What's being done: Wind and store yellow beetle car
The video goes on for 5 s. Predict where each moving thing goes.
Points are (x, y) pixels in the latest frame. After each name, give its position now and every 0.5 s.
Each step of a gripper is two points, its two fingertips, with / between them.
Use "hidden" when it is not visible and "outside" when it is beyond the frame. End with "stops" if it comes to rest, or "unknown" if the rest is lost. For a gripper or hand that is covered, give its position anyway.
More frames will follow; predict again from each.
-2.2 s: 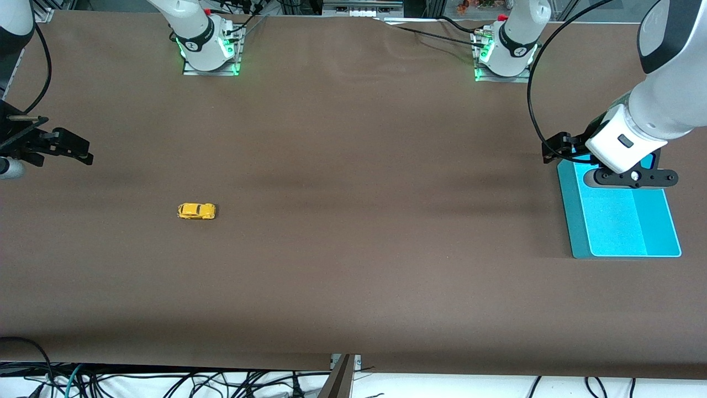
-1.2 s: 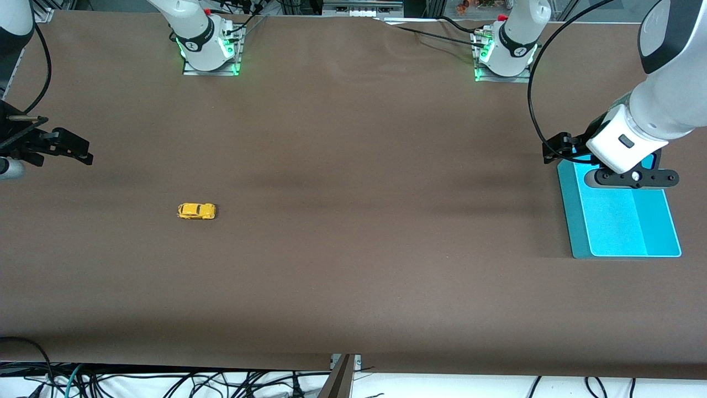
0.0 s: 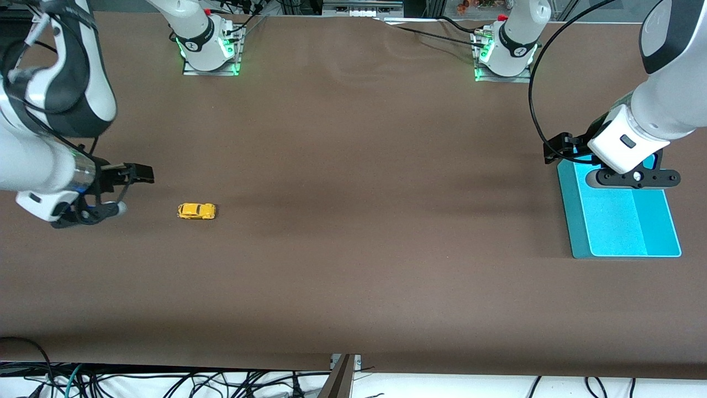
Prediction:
yellow beetle toy car: (197, 211) (197, 211) (197, 211) (197, 211) (197, 211) (197, 211) (197, 213) (196, 214) (190, 214) (182, 214) (173, 214)
robot's right gripper: (113, 187)/(150, 179) (150, 212)/(179, 195) (169, 223)/(187, 196) (180, 231)/(189, 203) (185, 229)/(191, 201) (187, 227)/(191, 200) (188, 221)/(191, 206) (189, 219)/(191, 208) (181, 219)/(184, 208) (174, 219)/(178, 208) (164, 219)/(167, 207)

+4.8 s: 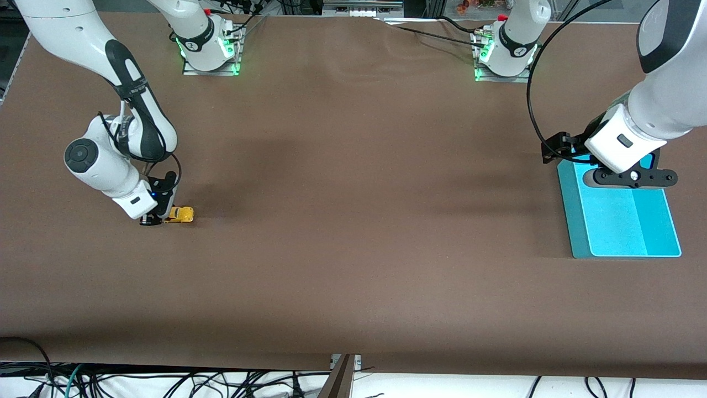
yellow beetle toy car: (176, 214) (168, 213) (162, 213) (157, 213) (153, 213) (176, 212) (199, 210) (306, 207) (432, 203) (542, 200) (541, 199)
robot's left gripper: (546, 158)/(589, 159) (546, 158)/(589, 159) (546, 158)/(589, 159) (544, 158)/(587, 159) (545, 158)/(587, 159) (545, 158)/(588, 159) (545, 158)/(588, 159) (545, 158)/(588, 159) (532, 157)/(573, 160) (525, 147)/(564, 159) (525, 154)/(554, 177)
robot's right gripper: (166, 219)/(170, 208) (159, 218)/(162, 207) (152, 218)/(155, 207) (148, 218)/(151, 207) (142, 218)/(145, 207) (139, 218)/(142, 206) (135, 228)/(141, 202) (132, 234)/(138, 206) (122, 239)/(134, 209) (116, 234)/(137, 206) (108, 224)/(138, 202)

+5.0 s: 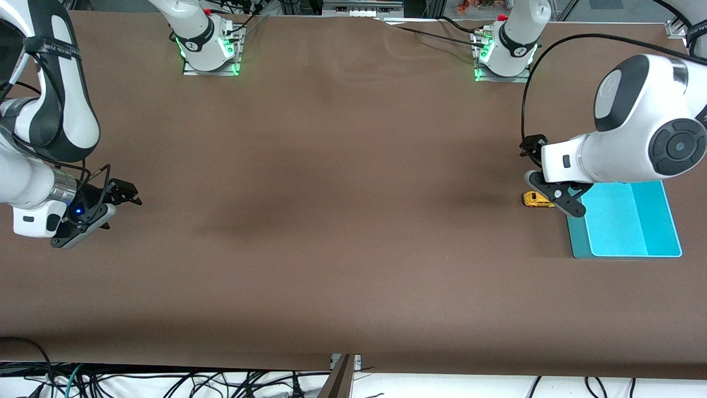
yellow beetle toy car: (541, 199) (541, 199) (541, 199) (541, 199) (541, 199) (536, 198) (531, 193) (554, 186) (600, 185) (610, 193) (605, 196)
robot's left gripper: (525, 153)/(555, 176) (536, 167)/(556, 196) (555, 181)/(564, 212) (548, 185)/(551, 213) (544, 183)/(548, 210) (538, 190)/(541, 207) (514, 184)/(516, 199) (554, 177)/(557, 194) (603, 176)/(603, 193) (607, 187)/(607, 202) (604, 186)/(604, 210)
robot's right gripper: (109, 224)/(138, 202) (100, 210)/(136, 194) (79, 198)/(119, 181) (39, 184)/(87, 168) (30, 173)/(80, 163) (39, 159)/(87, 154) (42, 150)/(89, 149) stops

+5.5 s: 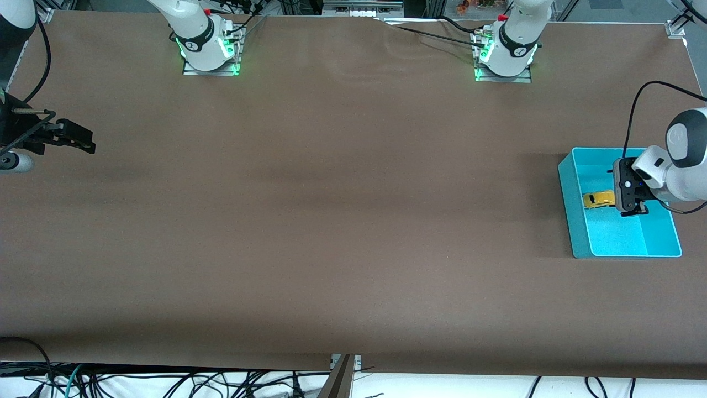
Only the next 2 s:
robot's left gripper: (611, 173)/(613, 204) (592, 164)/(606, 197) (575, 145)/(609, 170) (570, 137)/(613, 147) (589, 136)/(631, 137)

